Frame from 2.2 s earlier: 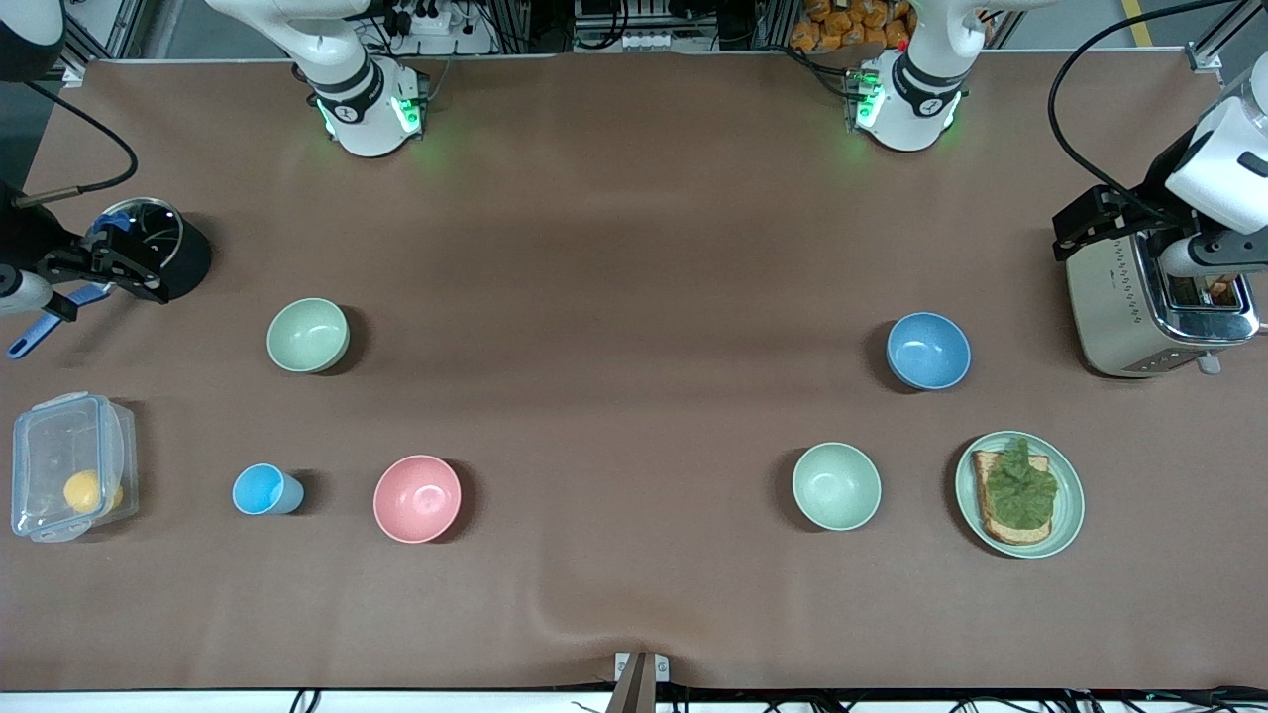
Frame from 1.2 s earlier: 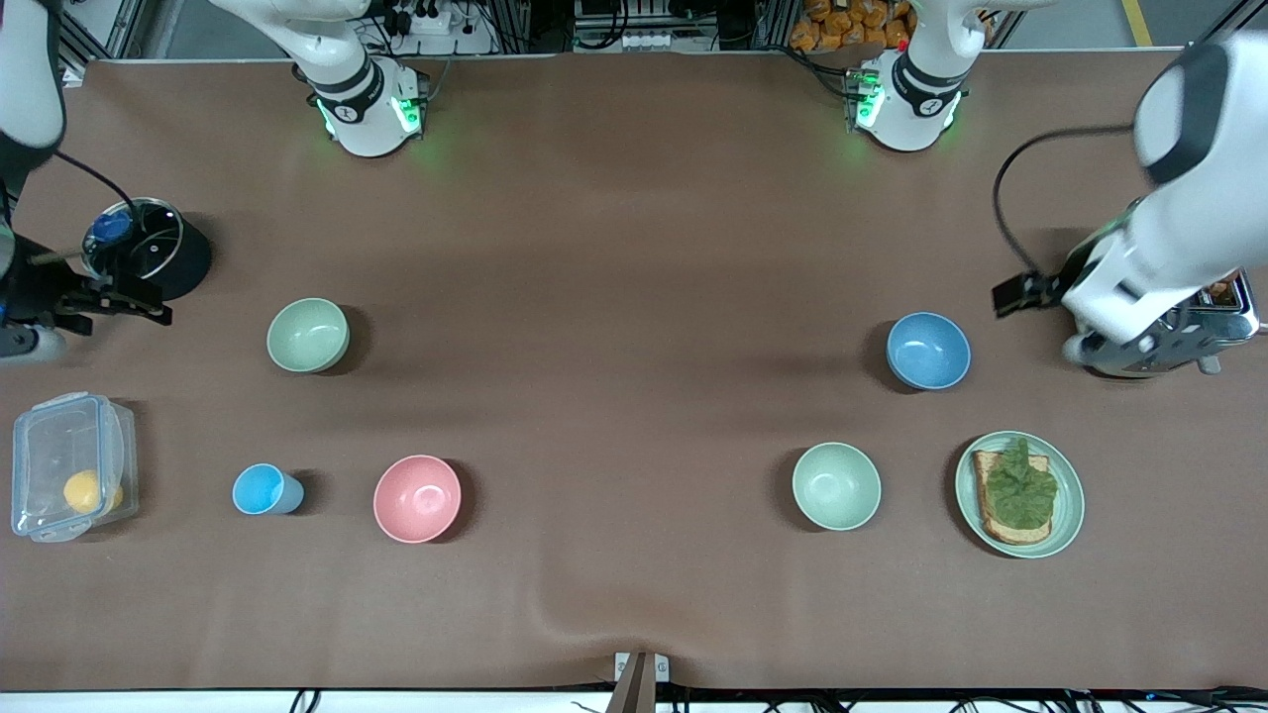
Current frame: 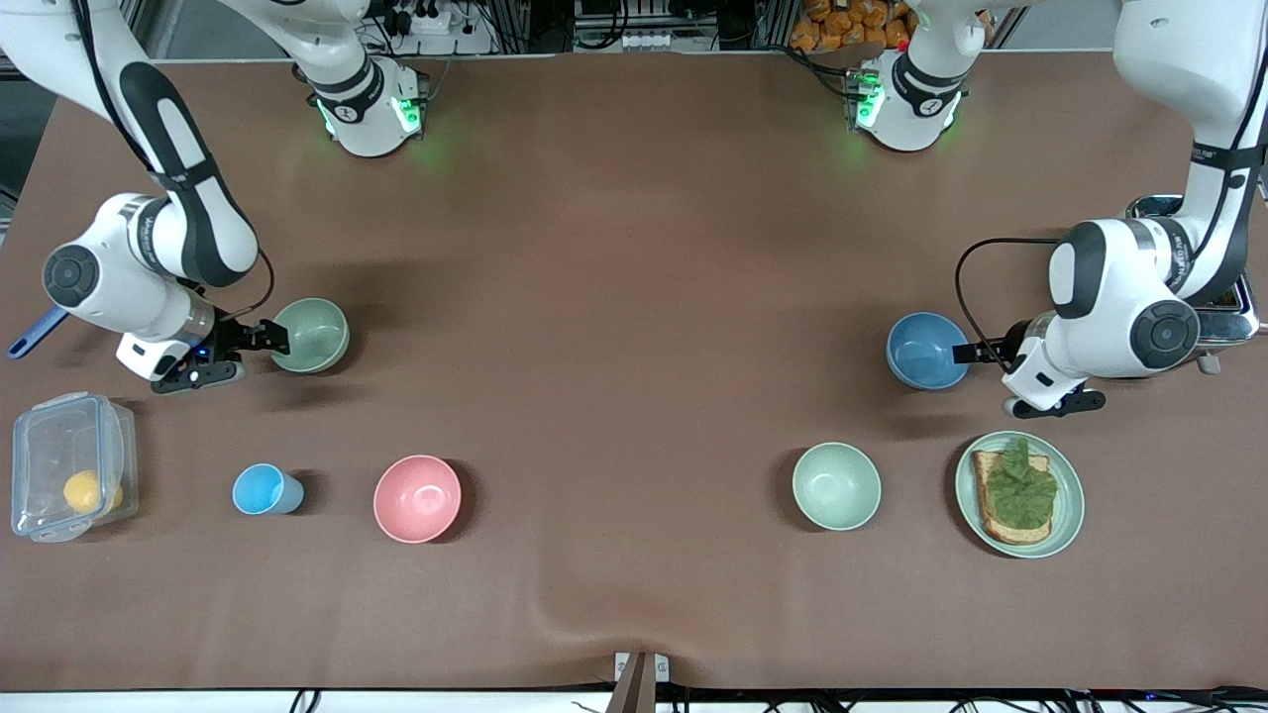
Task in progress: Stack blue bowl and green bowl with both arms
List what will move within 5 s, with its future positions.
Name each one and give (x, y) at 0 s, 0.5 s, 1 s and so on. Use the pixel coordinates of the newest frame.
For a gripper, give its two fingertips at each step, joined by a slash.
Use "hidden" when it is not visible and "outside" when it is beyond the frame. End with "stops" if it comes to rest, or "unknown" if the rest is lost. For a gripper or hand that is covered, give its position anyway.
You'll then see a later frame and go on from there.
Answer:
green bowl: (307, 335) (324, 339) (342, 344) (391, 344) (524, 335) (613, 331) (627, 327) (640, 324) stops
blue bowl: (927, 351) (927, 351) (927, 351) (928, 351) (935, 351) (937, 361) (928, 374) (919, 387) (905, 391) (868, 385) (801, 368)
robot's left gripper: (959, 354)/(1012, 347) (951, 349)/(1002, 342) (952, 351)/(996, 344) (951, 351)/(987, 346) (962, 351)/(970, 349) (969, 358)/(973, 358) (972, 377)/(975, 377) (956, 384)/(959, 384) (945, 388)/(948, 387) (902, 377)/(905, 376) (832, 354)/(835, 353)
robot's right gripper: (239, 360)/(284, 350) (275, 355)/(281, 353) (307, 351)/(310, 350) (357, 343)/(360, 343) (488, 328)/(491, 329) (581, 322)/(584, 323) (614, 310)/(616, 311) (609, 308)/(621, 313) (599, 301)/(633, 319) (557, 312)/(592, 349) (572, 327)/(593, 371)

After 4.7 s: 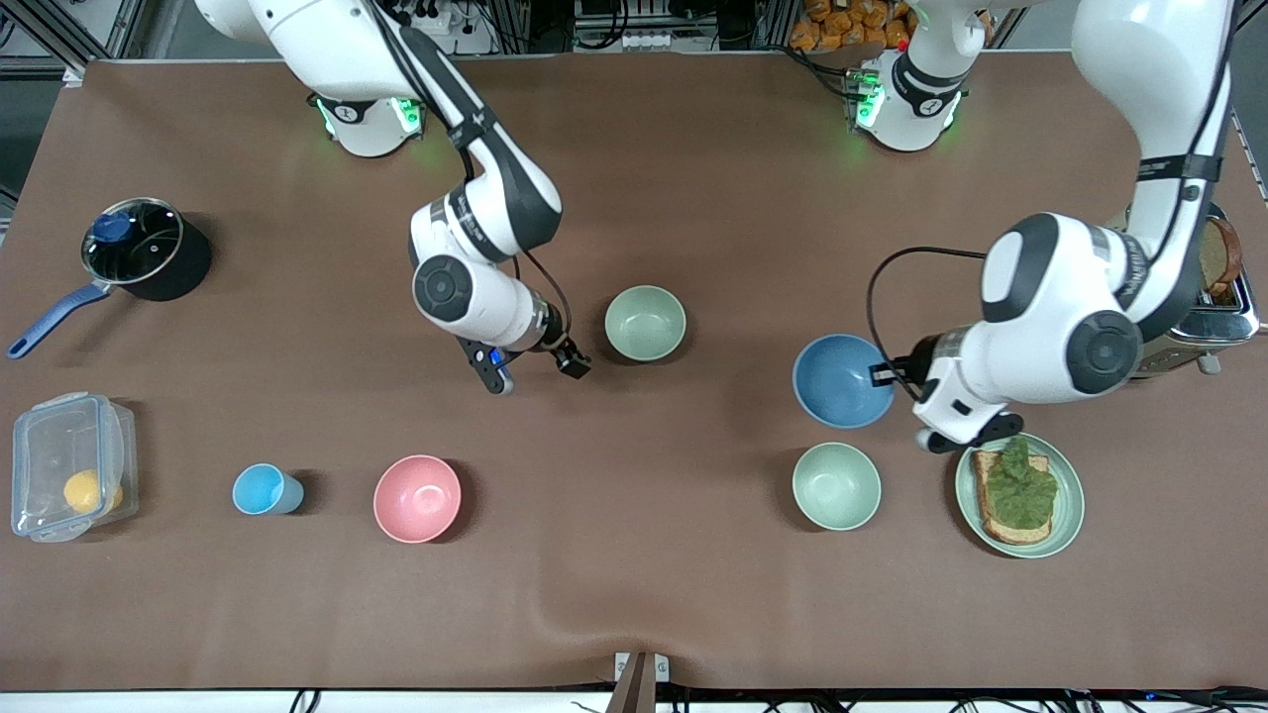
blue bowl: (844, 380) (770, 360) (727, 348) (684, 337) (651, 327) stops
robot's left gripper: (878, 370)/(881, 369) (806, 345)/(809, 344) (752, 333)/(755, 332) (703, 321)/(706, 320) (680, 311)/(682, 310) (672, 311)/(675, 309) (671, 311)/(675, 309) (659, 322)/(688, 305) (697, 326)/(744, 300) (838, 325)/(895, 289) (976, 313)/(1046, 287)
robot's right gripper: (557, 319)/(585, 362) (576, 332)/(596, 376) (595, 329)/(612, 374) (589, 333)/(605, 378) (588, 332)/(604, 377) (580, 335)/(596, 381) (580, 335)/(595, 380) (580, 334)/(596, 379) (553, 330)/(575, 374) (420, 348)/(448, 393) (271, 357)/(311, 396)

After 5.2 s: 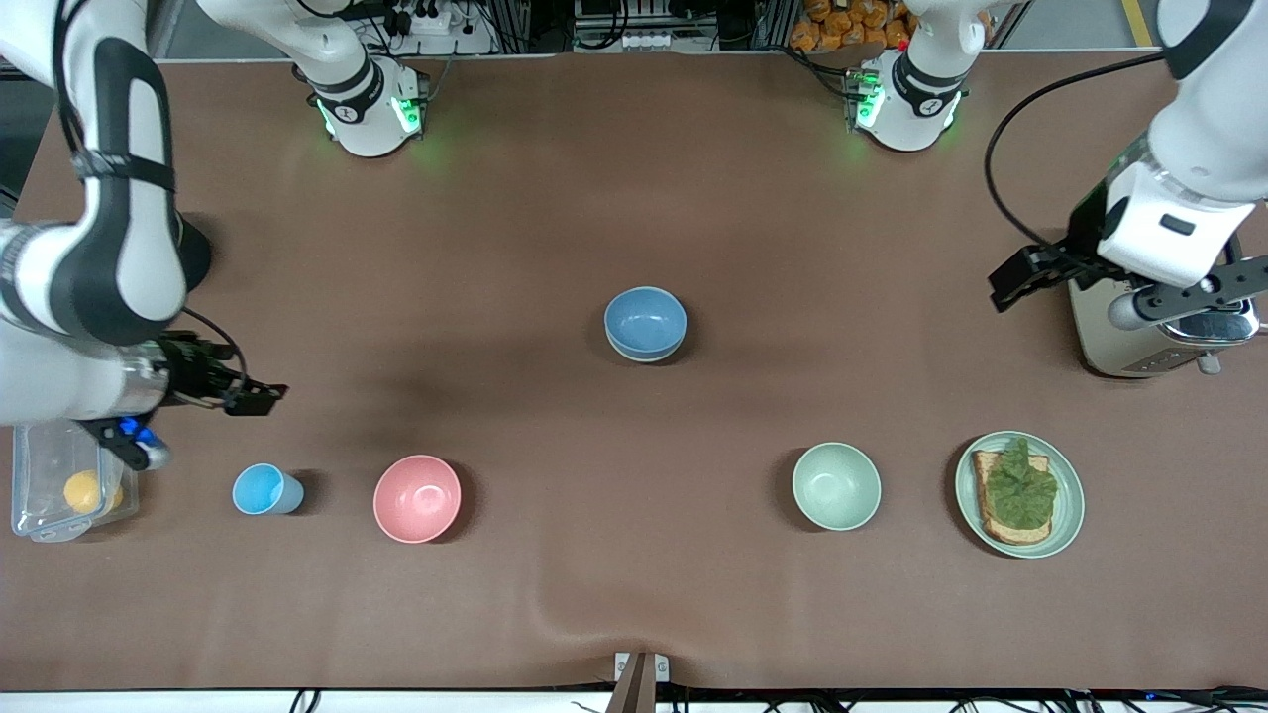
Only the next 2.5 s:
robot's left gripper: (999, 305)/(1073, 284) (1085, 272)/(1171, 264) (1092, 238)/(1178, 235) (1077, 228)/(1162, 227) stops
robot's right gripper: (237, 353)/(283, 390) (123, 331)/(185, 353) (54, 281)/(127, 289) (48, 259)/(127, 261) (48, 255)/(128, 256) (57, 256)/(136, 257)

